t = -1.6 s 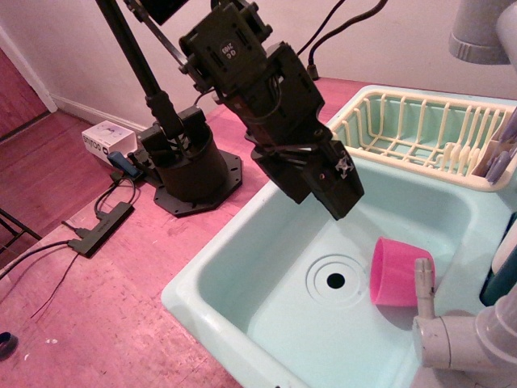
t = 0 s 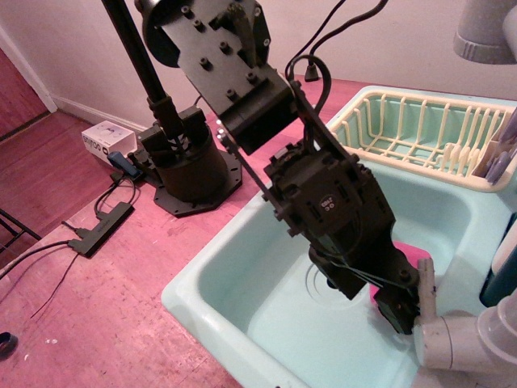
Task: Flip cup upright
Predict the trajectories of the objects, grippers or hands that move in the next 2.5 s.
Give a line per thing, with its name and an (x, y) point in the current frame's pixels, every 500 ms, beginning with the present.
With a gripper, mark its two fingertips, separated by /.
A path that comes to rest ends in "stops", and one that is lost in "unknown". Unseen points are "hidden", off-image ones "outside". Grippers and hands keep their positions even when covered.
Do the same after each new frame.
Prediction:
pink plastic cup: (401, 275) (394, 268) (387, 260) (374, 246) (334, 205) (322, 225)
black robot gripper: (406, 332)/(409, 293) (407, 317)/(406, 287) (408, 303)/(403, 281) (399, 283)/(391, 269) (352, 244)/(345, 230) (336, 265)/(330, 250)

